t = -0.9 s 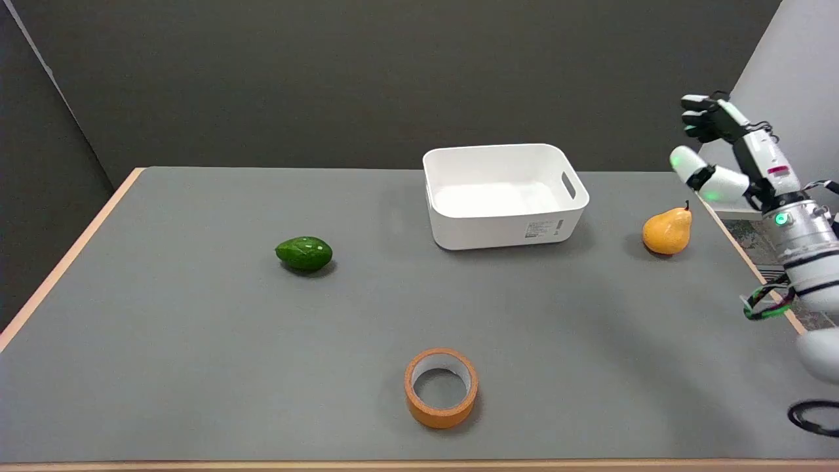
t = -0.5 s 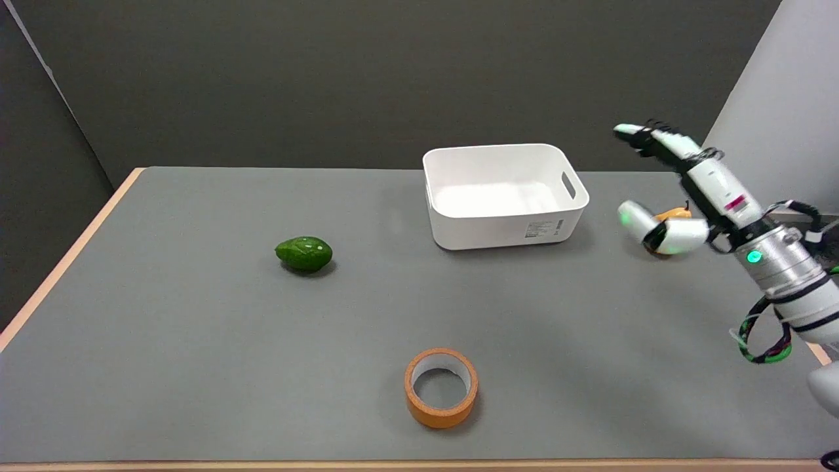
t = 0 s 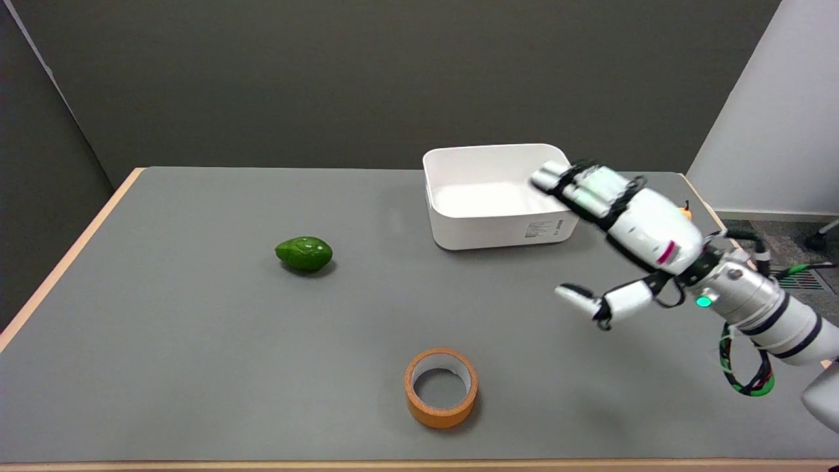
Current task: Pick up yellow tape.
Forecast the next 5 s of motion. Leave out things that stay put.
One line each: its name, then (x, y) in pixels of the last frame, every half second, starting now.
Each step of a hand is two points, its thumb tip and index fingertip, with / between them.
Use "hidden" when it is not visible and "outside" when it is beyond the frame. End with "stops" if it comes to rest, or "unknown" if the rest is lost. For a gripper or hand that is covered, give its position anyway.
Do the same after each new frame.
yellow tape roll: (440, 388) (440, 388) (440, 388) (440, 388) (438, 384) (435, 378) (431, 372) (425, 337) (419, 302) stops
white five-fingered robot hand: (557, 291)/(532, 180) (508, 356)/(445, 265) (488, 399)/(404, 326) (476, 414)/(389, 348) (469, 410)/(387, 358) (463, 404)/(388, 366) (458, 397)/(389, 374) (452, 355)/(402, 332) (446, 313)/(414, 290) (475, 245)/(450, 220) (505, 177)/(486, 151)

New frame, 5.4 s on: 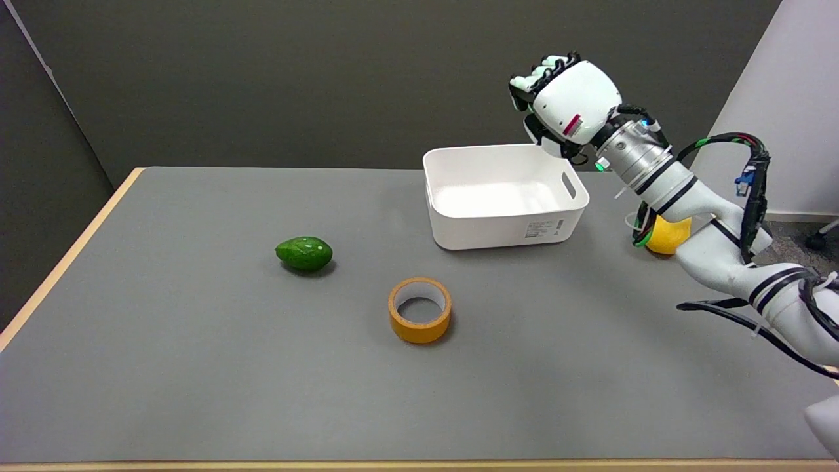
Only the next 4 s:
yellow tape roll: (419, 311) (419, 311) (419, 311) (419, 311) (419, 311) (419, 311) (419, 311) (421, 305) (425, 269)
white five-fingered robot hand: (528, 122)/(515, 96) (484, 170)/(471, 144) (448, 245)/(417, 199) (437, 326)/(380, 254) (441, 346)/(385, 281) (437, 346)/(383, 288) (434, 347)/(385, 293) (439, 335)/(394, 293) (439, 298)/(396, 260)

